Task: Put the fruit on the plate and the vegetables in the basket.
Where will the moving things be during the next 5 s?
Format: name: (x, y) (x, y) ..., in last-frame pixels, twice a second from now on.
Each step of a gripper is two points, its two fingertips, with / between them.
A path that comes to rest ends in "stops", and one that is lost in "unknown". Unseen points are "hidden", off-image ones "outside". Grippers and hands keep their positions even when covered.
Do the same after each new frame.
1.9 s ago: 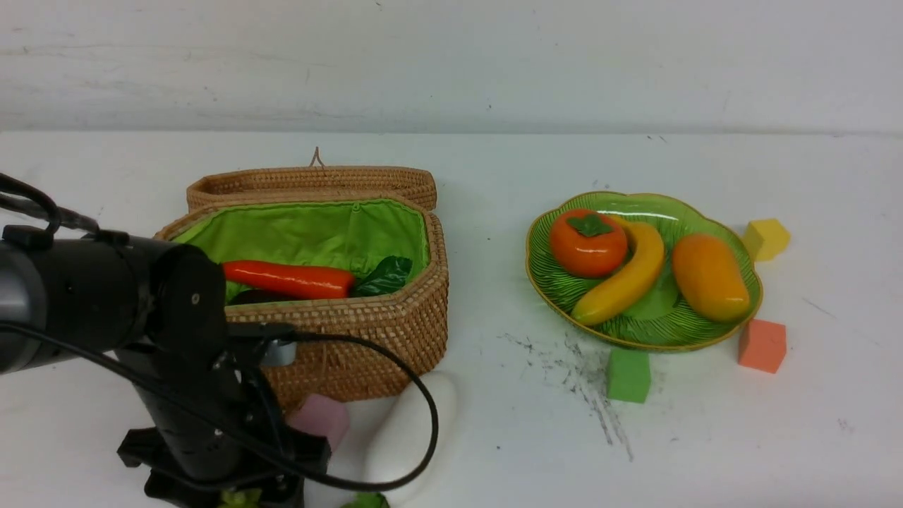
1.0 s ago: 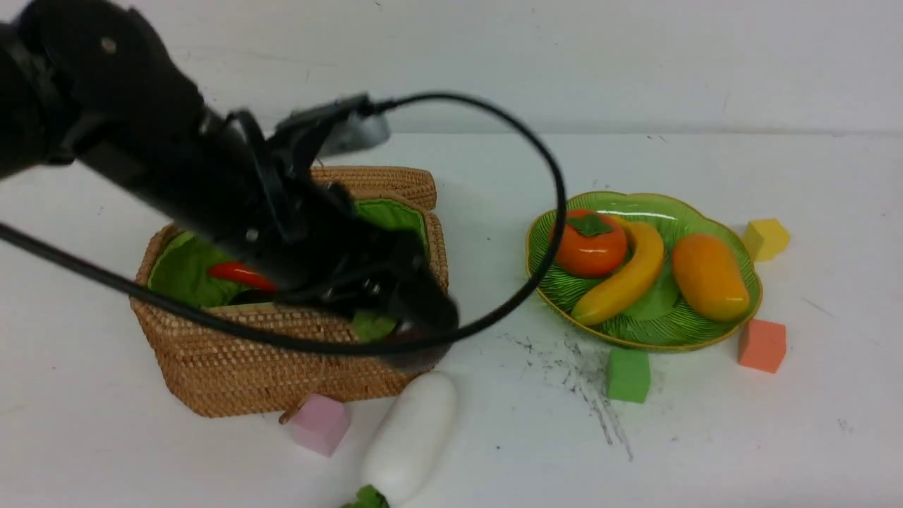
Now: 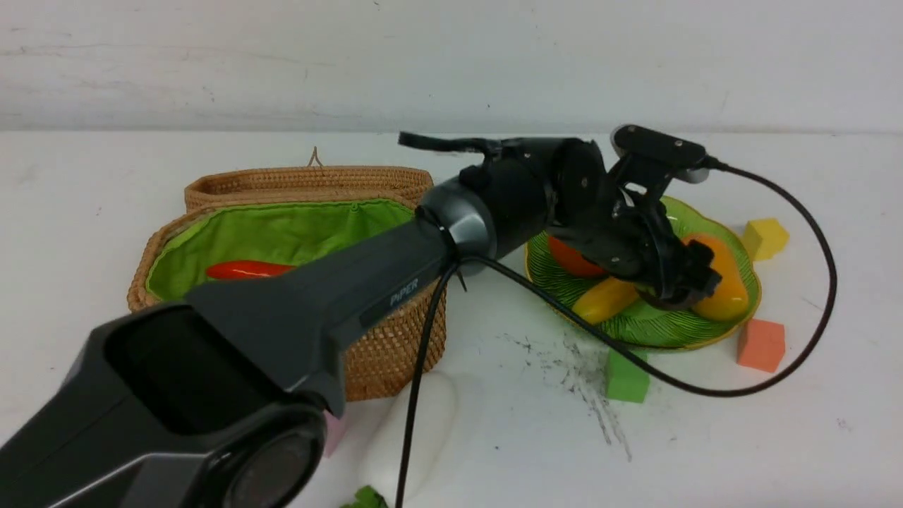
dark purple mangosteen: (665, 284) (660, 292) (661, 305) (663, 313) stops
white radish with green leaves: (409, 440) (409, 440) (409, 440) (409, 440) (409, 440) (409, 440) (408, 439) (406, 434) (417, 431) (427, 438) (395, 413)
robot's left gripper: (660, 264)/(712, 290) (654, 278)/(704, 305) (651, 282)/(710, 310) (654, 260)/(709, 286) (583, 233)/(624, 256) (408, 113)/(455, 135) (356, 394)/(398, 416) (363, 424)/(422, 452) (386, 438)/(437, 458) (397, 451)/(447, 472) (364, 439)/(416, 469)

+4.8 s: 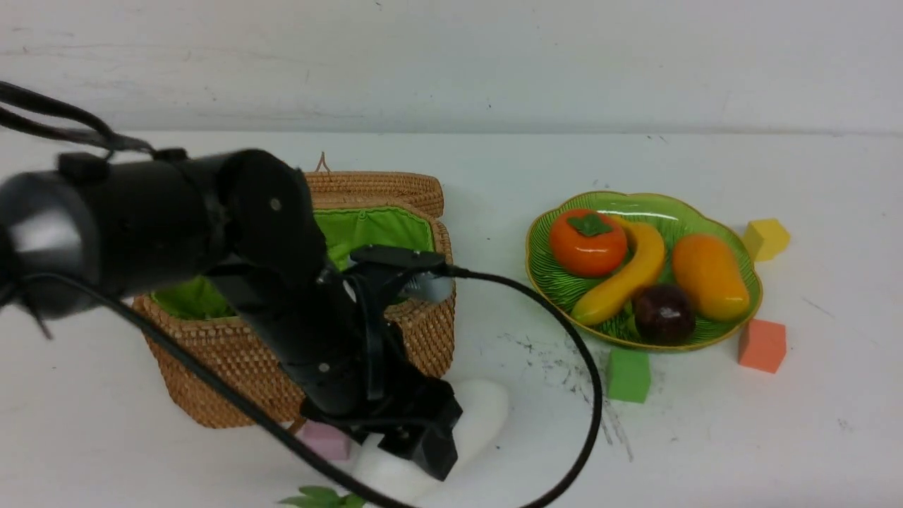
white radish with green leaves: (427, 442) (346, 371) (286, 215) (291, 232) (290, 250) (297, 273) (306, 301) (313, 323) stops
robot's left gripper: (390, 444)/(442, 467) (313, 388)/(365, 426) (218, 164)/(267, 212) (263, 228)/(300, 273) (256, 234)/(296, 277) (244, 206)/(296, 256) (217, 195)/(278, 241) (200, 236)/(260, 279) (126, 296)/(136, 300) outside outside

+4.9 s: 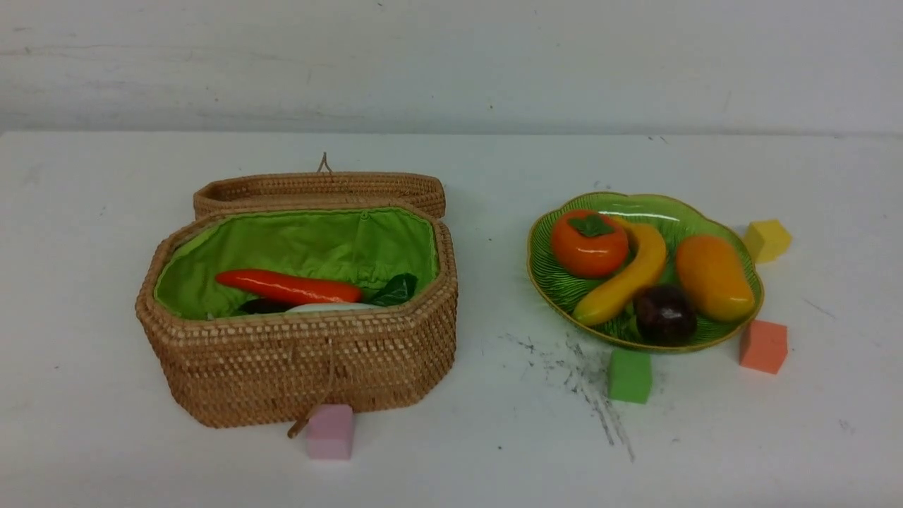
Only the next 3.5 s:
robot's left gripper: outside outside (5, 402)/(5, 402) outside stops

